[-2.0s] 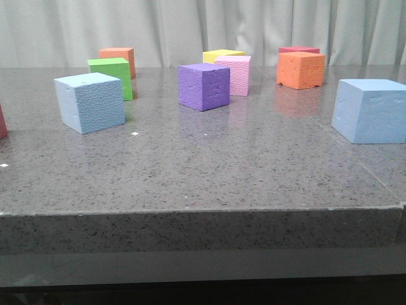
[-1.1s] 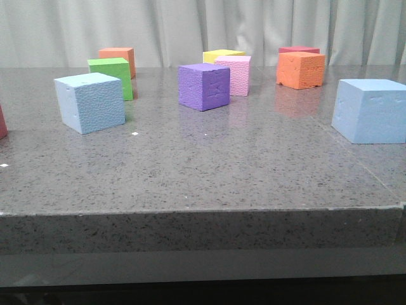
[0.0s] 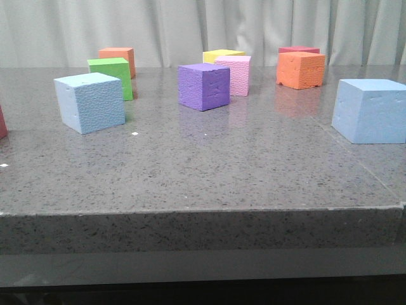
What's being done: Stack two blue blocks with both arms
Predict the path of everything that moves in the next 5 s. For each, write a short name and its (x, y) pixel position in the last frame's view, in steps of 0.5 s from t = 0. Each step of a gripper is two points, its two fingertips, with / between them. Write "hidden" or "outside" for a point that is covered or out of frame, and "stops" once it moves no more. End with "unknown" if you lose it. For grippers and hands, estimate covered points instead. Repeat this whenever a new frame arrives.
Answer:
robot's right gripper: outside outside outside outside outside outside outside outside outside outside (363, 15)/outside

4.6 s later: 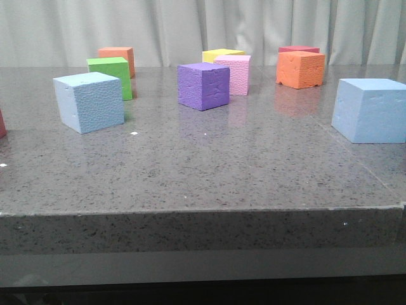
smooth light blue block: (370, 111) (370, 107) (370, 103) (370, 100) (253, 66) (235, 83) (220, 101) (207, 116) stops
robot's right gripper: outside (351, 34)/(405, 44) (336, 86)/(388, 93) (341, 78)/(380, 84) (225, 40)/(261, 45) (179, 97)/(214, 97) (171, 85)/(220, 86) (188, 30)/(209, 33) outside outside outside

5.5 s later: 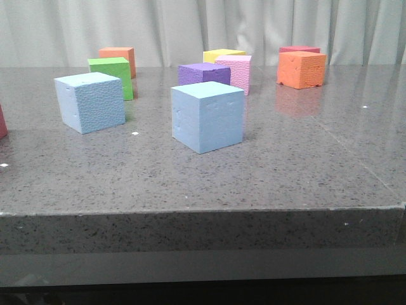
textured light blue block: (89, 102) (89, 102) (89, 102) (89, 102) (89, 102) (89, 102) (89, 102) (89, 102) (103, 69) (127, 20) (166, 14)
robot's left gripper: outside outside (50, 24)/(93, 36) (68, 61)/(107, 76) (64, 73)/(102, 88) (70, 74)/(108, 87) (79, 85)/(117, 96) (80, 89)/(113, 100) (90, 60)/(114, 66) outside outside

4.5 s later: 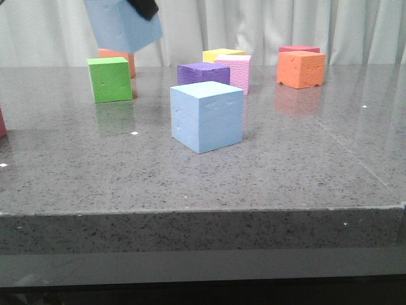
textured light blue block: (123, 21) (163, 15) (202, 9) (207, 22) (198, 46) (202, 59) (206, 61) stops
robot's left gripper: (113, 8)/(138, 8) outside outside (189, 19)/(219, 16) (187, 39)/(216, 39) (187, 47)/(219, 48) (184, 47)/(223, 48) (193, 15)/(233, 13) outside outside outside

